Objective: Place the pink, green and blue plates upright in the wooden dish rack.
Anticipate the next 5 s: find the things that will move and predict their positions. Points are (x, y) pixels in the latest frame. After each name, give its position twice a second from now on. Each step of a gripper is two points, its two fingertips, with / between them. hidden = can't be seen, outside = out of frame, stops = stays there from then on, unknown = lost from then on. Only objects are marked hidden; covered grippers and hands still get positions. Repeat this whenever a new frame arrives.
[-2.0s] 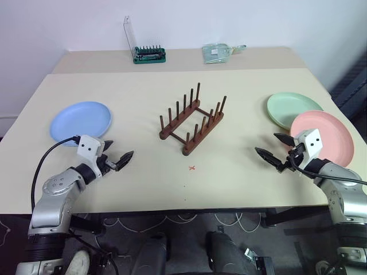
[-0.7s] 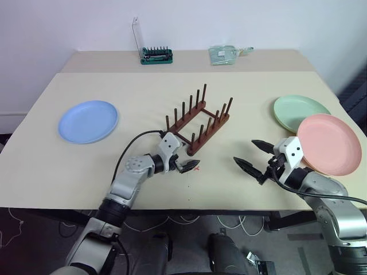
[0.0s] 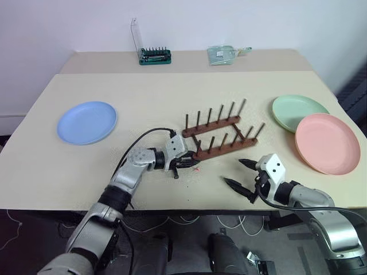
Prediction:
pink plate: (323, 142) (323, 142) (323, 142) (323, 142) (323, 142) (323, 142) (332, 143) (311, 87) (273, 74) (269, 94) (265, 106)
left gripper: (197, 153)/(200, 161) (191, 144)/(196, 164) (203, 174)/(204, 176) (200, 157)/(201, 159) (198, 150)/(199, 152) (209, 168)/(210, 170) (209, 166)/(210, 167) (209, 164)/(210, 166) (207, 161)/(207, 163) stops
right gripper: (238, 160)/(223, 178) (248, 158)/(233, 174) (253, 161)/(252, 163) (250, 152)/(249, 154) (253, 151)/(251, 154) (309, 162)/(299, 166) (313, 155)/(310, 160) (305, 106)/(300, 109) (279, 82)/(274, 83) (279, 94)/(274, 95) (285, 103)/(280, 104)

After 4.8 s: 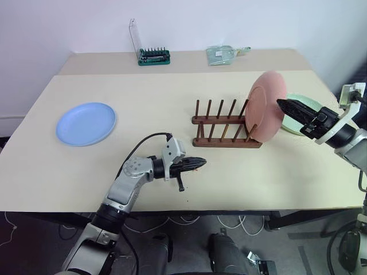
pink plate: (266, 107) (264, 106) (263, 106) (263, 106) (263, 106) (263, 106) (269, 107) (275, 108) stops
green plate: (296, 113) (302, 110) (308, 108) (329, 98) (317, 24) (247, 72) (241, 88) (235, 103) (234, 106) stops
left gripper: (206, 160)/(207, 162) (205, 160)/(207, 162) (205, 159)/(206, 162) (204, 156)/(205, 158) (197, 149)/(198, 151) (198, 150)/(199, 152) (198, 150)/(199, 152) (198, 150)/(199, 152) (163, 148)/(164, 151) (106, 145)/(107, 148) (63, 137)/(65, 141)
right gripper: (282, 99)/(276, 100) (289, 108)/(285, 110) (297, 116)/(294, 119) (317, 117)/(315, 121) (315, 49)/(309, 52) (254, 84)/(249, 85) (256, 85)/(247, 92) (258, 87)/(245, 98) (250, 87)/(236, 105) (226, 94)/(215, 119) (208, 101)/(199, 131)

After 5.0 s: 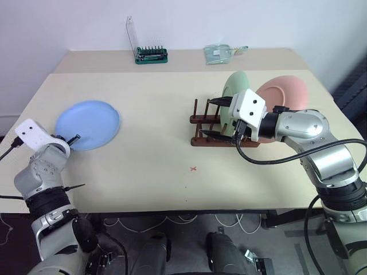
pink plate: (276, 108) (276, 108) (276, 108) (276, 108) (276, 108) (276, 108) (276, 108) (276, 108) (276, 108) (276, 108) (267, 106)
blue plate: (87, 125) (135, 85) (164, 72) (169, 74) (175, 59) (185, 63) (194, 87) (203, 105) stops
left gripper: (63, 137)/(65, 141) (104, 87)/(106, 91) (130, 67)/(131, 72) (97, 36)/(99, 51) (99, 75)/(108, 87) (127, 120)/(141, 127) (143, 128)/(156, 138) (157, 135)/(169, 147) (165, 133)/(175, 146) (173, 133)/(183, 147) (166, 133)/(177, 145)
right gripper: (208, 101)/(199, 131) (183, 93)/(181, 124) (174, 96)/(175, 114) (173, 103)/(175, 110) (178, 84)/(175, 89) (187, 76)/(178, 80) (195, 85)/(184, 88) (207, 89)/(190, 96) (292, 60)/(277, 74) (303, 108)/(302, 111) (303, 114)/(301, 117)

